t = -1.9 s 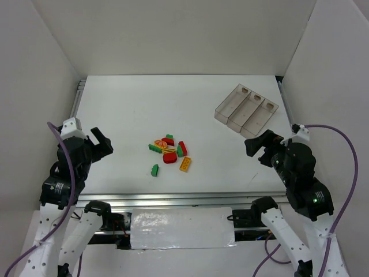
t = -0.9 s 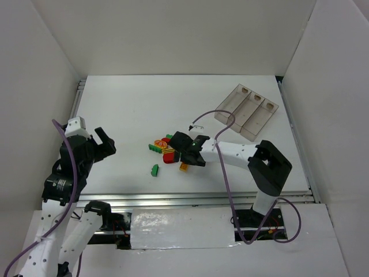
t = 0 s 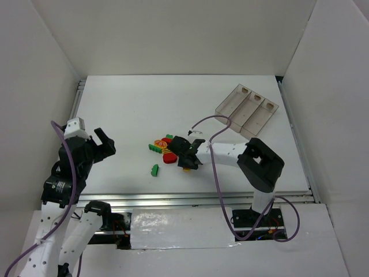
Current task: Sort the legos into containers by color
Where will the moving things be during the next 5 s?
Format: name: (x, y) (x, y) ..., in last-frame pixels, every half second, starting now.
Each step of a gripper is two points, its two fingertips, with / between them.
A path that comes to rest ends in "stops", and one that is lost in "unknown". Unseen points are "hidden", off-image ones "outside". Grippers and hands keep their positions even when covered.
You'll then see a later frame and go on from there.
flat yellow brick: (187, 165) (200, 152) (219, 119) (228, 105) stops
small green brick: (155, 170) (155, 170) (155, 170) (155, 170) (155, 170) (155, 170) (155, 170) (155, 170) (155, 170) (166, 159) (231, 111)
robot's right gripper: (184, 164)/(191, 166) (199, 148)/(206, 150) (224, 98)/(229, 102) (228, 100)/(237, 106) (210, 103)/(226, 108) (173, 143)/(189, 139) (171, 159)/(187, 154) (149, 164)/(164, 163) (152, 170)/(158, 169) (158, 152)/(163, 152) (232, 107)/(236, 109)

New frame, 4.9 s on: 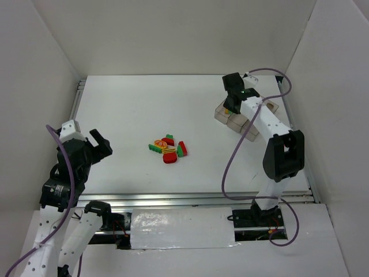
small green brick: (230, 111) (240, 116) hidden (244, 117) stops
rectangular red brick: (183, 148) (183, 148) (183, 148) (183, 148) (183, 148) (184, 148) hidden (175, 153) (175, 153) (176, 152) (179, 156)
small green brick: (179, 151) (179, 151) (179, 151) (179, 151) (179, 151) (181, 151) (179, 152) (174, 157) (172, 159) hidden (174, 164)
robot's left gripper: (87, 149)/(107, 140) (88, 149)/(109, 141) (89, 149)/(110, 141) (91, 148)/(111, 140) (92, 148)/(113, 141) (92, 148)/(113, 141) (103, 147)/(123, 141) (156, 150)/(166, 149) (167, 155)/(177, 155) (171, 155)/(176, 155) (174, 156)/(178, 158)
robot's right gripper: (230, 107)/(234, 109) (240, 111)/(247, 114) (214, 113)/(229, 117) (171, 147)/(186, 142) (176, 151)/(189, 147) (180, 153)/(187, 150) (183, 156)/(191, 153) (174, 163)/(181, 158) (173, 164)/(180, 159) (172, 162)/(180, 158) (172, 166)/(185, 156)

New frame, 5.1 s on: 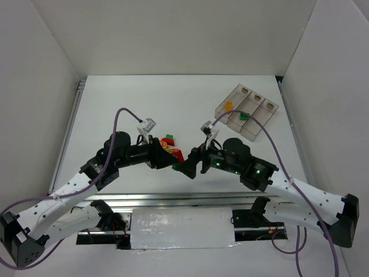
rectangular red brick: (179, 157) (177, 171) (178, 174) (200, 158) (242, 126) (258, 117) (257, 122) stops
small green brick: (174, 164) (173, 177) (173, 178) (169, 174) (157, 167) (150, 167) (149, 167) (173, 148) (220, 127) (246, 121) (246, 119)
robot's left gripper: (174, 157)/(178, 159) (173, 168)/(173, 175) (175, 170)/(174, 177) (172, 172)/(172, 179) (155, 156)/(161, 159) (144, 158)/(151, 161) (144, 158)/(151, 161) (163, 145)/(170, 147) (223, 107)/(230, 110) (246, 114)/(252, 117) (242, 106)/(248, 109)
robot's right gripper: (176, 166)/(187, 156) (182, 179)/(184, 165) (177, 177)/(177, 174) (186, 170)/(186, 165) (237, 115)/(243, 118) (260, 114)/(265, 118) (254, 111)/(265, 120) (236, 116)/(252, 125) (250, 129)/(263, 139) (248, 140)/(261, 147) (246, 146)/(259, 151)

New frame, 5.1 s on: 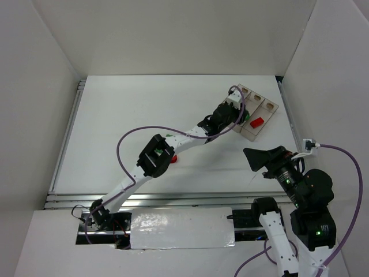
small green brick: (246, 118) hidden (234, 123) stops
rounded red brick: (170, 158) (170, 158) (170, 158) (170, 158) (170, 158) (172, 160) (181, 165) (183, 168) (183, 169) (183, 169) (186, 166)
yellow brick with black stripes: hidden (168, 151) (168, 151) (168, 151) (168, 151) hidden (174, 160) (179, 162) (179, 162) (180, 160) (182, 158)
robot's left gripper: (240, 108)/(247, 111) (226, 108)/(241, 114) (145, 82)/(167, 75) (101, 139)/(124, 135) (100, 149)/(123, 145) (101, 148)/(123, 145) (138, 150)/(156, 150) (170, 163)/(179, 161) (170, 161)/(180, 158) (178, 164)/(184, 163) (181, 165)/(185, 165)
robot's right gripper: (245, 147)/(258, 151) (243, 148)/(255, 152) (223, 142)/(237, 148) (173, 147)/(192, 146) (161, 157)/(179, 154) (166, 160)/(179, 157) (174, 169)/(185, 160) (179, 174)/(188, 162) (178, 177)/(187, 165) (177, 174)/(186, 162) (180, 173)/(189, 161)

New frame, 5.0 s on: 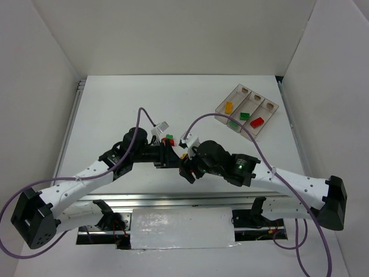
rounded red brick: (186, 166) (189, 160) (191, 161) (191, 164) (202, 152) (253, 119) (257, 119) (252, 130) stops
yellow brick with black stripes: (182, 158) (182, 153) (183, 154) (182, 155) (170, 144) (155, 147) (148, 151) (154, 149) (196, 114) (225, 102) (230, 98)
robot's left gripper: (181, 165)/(185, 165) (180, 157)/(183, 159) (182, 158)/(183, 162) (182, 160)/(182, 165) (169, 146)/(172, 150) (150, 152)/(155, 155) (144, 156)/(150, 159) (149, 155)/(156, 157) (189, 118)/(196, 118) (221, 105)/(227, 107) (225, 100)/(234, 103)
robot's right gripper: (180, 173)/(189, 161) (189, 165)/(199, 152) (193, 174)/(192, 159) (188, 163)/(187, 159) (195, 151)/(197, 147) (256, 112)/(261, 116) (259, 114)/(264, 118) (255, 111)/(267, 121) (236, 116)/(250, 125) (235, 126)/(248, 133) (235, 133)/(247, 139)

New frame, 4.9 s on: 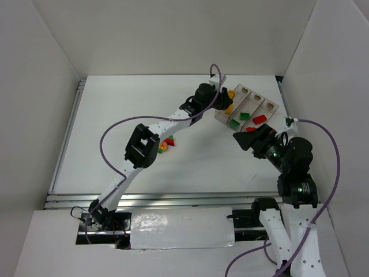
flat yellow brick: (229, 107) (224, 115) (224, 114) hidden (224, 114) stops
yellow brick with black stripes: (231, 95) (229, 106) stops
red brick with green top: (168, 140) (168, 140) (168, 140) (168, 140) (168, 140) (168, 140) (169, 139) (175, 140) (186, 151) (192, 156) (193, 155)
robot's left gripper: (226, 99)/(232, 101) (220, 102)/(234, 106) (168, 87)/(189, 85) (105, 138)/(127, 134) (106, 150)/(128, 150) (107, 149)/(129, 149) (107, 149)/(129, 149) (120, 147)/(140, 147) (170, 144)/(181, 142) (188, 150)/(191, 149) (189, 150)/(193, 151)
robot's right gripper: (234, 133)/(246, 139) (235, 134)/(247, 140) (215, 138)/(228, 143) (178, 132)/(193, 130) (169, 140)/(179, 129) (166, 144)/(174, 131) (169, 143)/(172, 136) (175, 145)/(181, 140) (182, 158)/(189, 152) (187, 155)/(194, 150) (182, 163)/(194, 153)

